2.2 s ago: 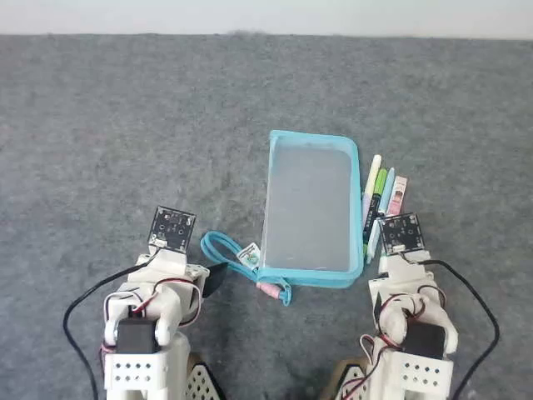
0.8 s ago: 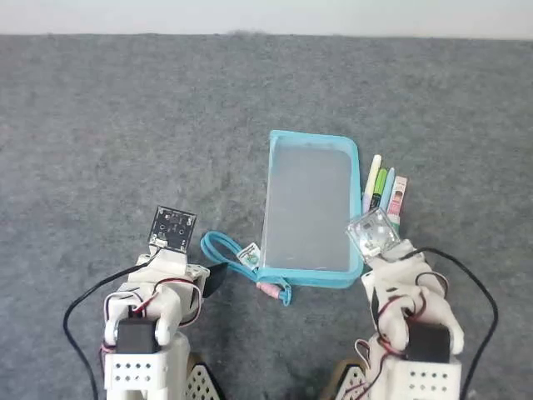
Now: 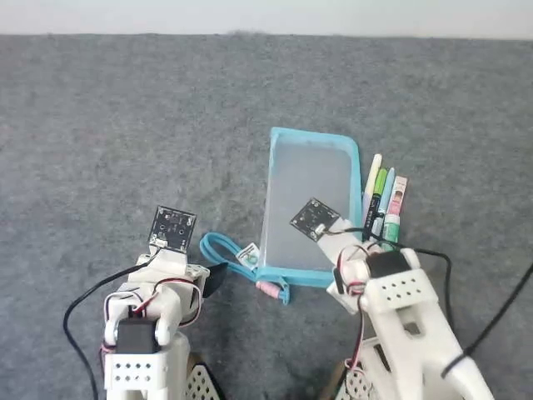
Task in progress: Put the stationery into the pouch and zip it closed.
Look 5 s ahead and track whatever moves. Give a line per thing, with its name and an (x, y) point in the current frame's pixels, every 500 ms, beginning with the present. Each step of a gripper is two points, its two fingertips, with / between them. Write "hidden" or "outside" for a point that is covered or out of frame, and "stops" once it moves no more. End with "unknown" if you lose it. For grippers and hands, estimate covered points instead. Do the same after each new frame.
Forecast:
blue mesh zipper pouch: (311, 208) (306, 198) (298, 187) (289, 177) (280, 166) (273, 160) stops
cream and lilac pen: (367, 199) (367, 198) (368, 193) (369, 189) stops
right gripper: (353, 265)/(343, 272) (346, 250)/(336, 257) (346, 234)/(336, 241) (346, 219)/(336, 224) (346, 203)/(336, 208) (333, 202)/(319, 206) (303, 227)/(279, 229) (288, 249)/(264, 254) (287, 257)/(269, 261) (293, 252)/(284, 254) (324, 235)/(315, 236)

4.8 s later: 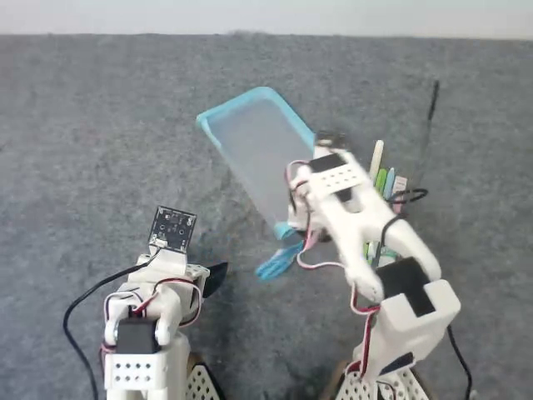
blue mesh zipper pouch: (272, 159) (275, 160) (275, 160) (275, 160) (275, 160) (275, 158) (273, 155) (273, 158) (265, 171) stops
left gripper: (173, 248)/(227, 262) (173, 248)/(227, 262) (173, 248)/(227, 262) (176, 240)/(227, 254) (179, 232)/(227, 246) (180, 229)/(227, 244) (180, 229)/(227, 245) (161, 198)/(221, 212) (174, 204)/(238, 222) (187, 213)/(246, 235) (193, 211)/(252, 233)
right gripper: (321, 235)/(312, 235) (328, 235)/(320, 238) (333, 227)/(325, 231) (329, 229)/(316, 232) (325, 231)/(307, 233) (323, 227)/(306, 228) (319, 226)/(309, 229) (305, 223)/(297, 228) (282, 223)/(275, 229) stops

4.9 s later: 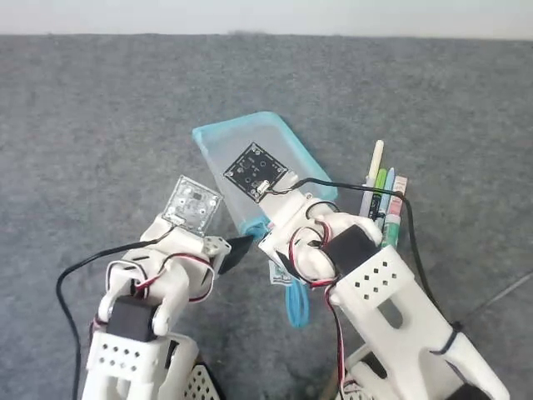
blue mesh zipper pouch: (265, 171) (266, 166) (273, 165) (282, 170) (272, 169) (270, 171) (297, 186) (284, 183) (260, 173) (238, 162) (236, 160)
left gripper: (196, 212)/(254, 236) (180, 207)/(242, 223) (173, 205)/(237, 217) (178, 207)/(244, 220) (175, 207)/(245, 221) (174, 207)/(241, 222) (170, 207)/(228, 214) (172, 201)/(210, 205) (177, 195)/(192, 196) (170, 197)/(181, 197) (171, 188)/(180, 188)
right gripper: (281, 223)/(275, 230) (299, 229)/(292, 236) (311, 233)/(305, 240) (305, 231)/(299, 238) (288, 225)/(282, 231) (274, 233)/(268, 240) (262, 255)/(255, 269) (257, 259)/(249, 272) (253, 258)/(245, 268) (243, 248)/(236, 257) (228, 245)/(222, 252)

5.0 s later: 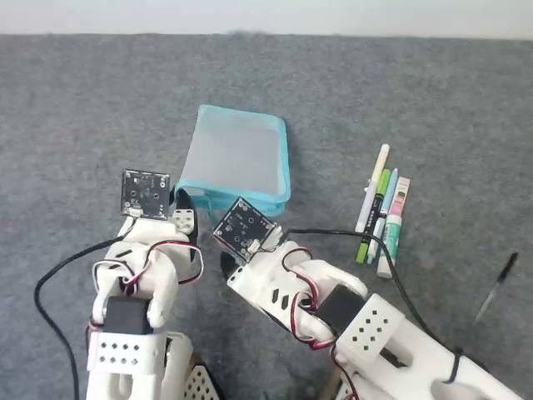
blue mesh zipper pouch: (236, 160) (235, 161) (235, 162) (232, 163) (229, 165) (233, 164) (239, 159) (251, 161) (265, 170) (267, 180) (252, 174)
left gripper: (171, 188)/(180, 188) (170, 187)/(179, 187) (170, 186)/(178, 187) (170, 187)/(177, 188) (169, 190)/(176, 191) (175, 192)/(182, 193) (183, 192)/(190, 194) (200, 199)/(210, 201) (219, 209)/(231, 211) (212, 212)/(221, 214) (198, 208)/(208, 211)
right gripper: (228, 245)/(222, 252) (222, 242)/(216, 250) (218, 239)/(212, 247) (216, 231)/(209, 239) (215, 222)/(208, 229) (227, 213)/(220, 219) (269, 213)/(263, 220) (285, 227)/(278, 234) (285, 247)/(278, 254) (299, 248)/(292, 254) (342, 220)/(334, 226)

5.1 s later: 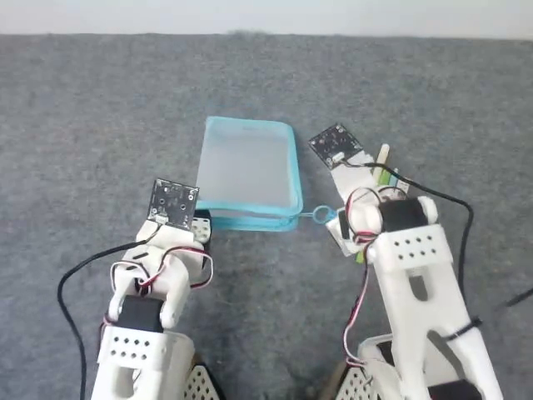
blue mesh zipper pouch: (249, 173) (242, 176) (242, 176) (242, 176) (243, 175) (244, 175) (251, 169) (243, 161) (239, 160) (250, 156) (253, 164)
green and white glue stick: hidden (390, 246) (390, 246) (363, 248) (336, 251) (310, 253) (295, 237) (285, 205) hidden (232, 138) (252, 128)
left gripper: (196, 208)/(205, 210) (188, 207)/(197, 208) (188, 207)/(197, 208) (189, 206)/(198, 208) (190, 206)/(200, 207) (192, 205)/(201, 207) (212, 205)/(221, 207) (221, 203)/(229, 206) (225, 205)/(233, 207) (226, 203)/(234, 206) (204, 203)/(213, 205)
right gripper: (351, 215)/(342, 220) (366, 225)/(343, 240) (406, 229)/(376, 226) (374, 233)/(350, 234) (343, 238)/(323, 243) (311, 242)/(297, 252) (295, 220)/(281, 229) (285, 188)/(270, 197) (280, 180)/(256, 193) (272, 161)/(246, 176) (342, 173)/(311, 182)

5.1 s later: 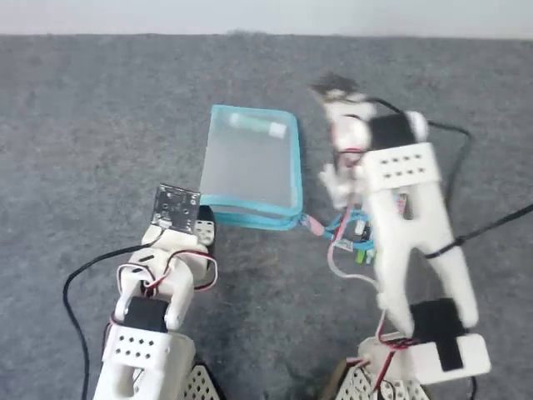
blue mesh zipper pouch: (253, 167) (227, 169) (222, 168) (225, 168) (227, 167) (238, 164) (250, 162) (262, 165) (257, 162) (252, 159) (249, 161)
green and white glue stick: (257, 125) (234, 126) (230, 126) (231, 125) (231, 125) (235, 122) (246, 121) (258, 123) (251, 122) (242, 120) (243, 120)
pink pencil lead case: (399, 199) hidden (401, 199) (406, 199) hidden (395, 203) (321, 213) hidden (283, 198) (250, 152) (236, 138)
left gripper: (199, 203)/(207, 205) (173, 207)/(182, 208) (170, 208)/(179, 208) (176, 208)/(184, 208) (178, 207)/(186, 208) (191, 204)/(199, 206) (208, 202)/(216, 204) (219, 204)/(227, 206) (221, 203)/(230, 206) (221, 202)/(229, 204) (207, 201)/(215, 203)
right gripper: (360, 177)/(328, 185) (406, 194)/(381, 195) (413, 197)/(390, 195) (415, 198)/(399, 196) (416, 200)/(405, 198) (402, 200)/(390, 199) (324, 211)/(314, 218) (297, 212)/(287, 219) (287, 194)/(276, 201) (286, 175)/(265, 185) (376, 189)/(351, 191)

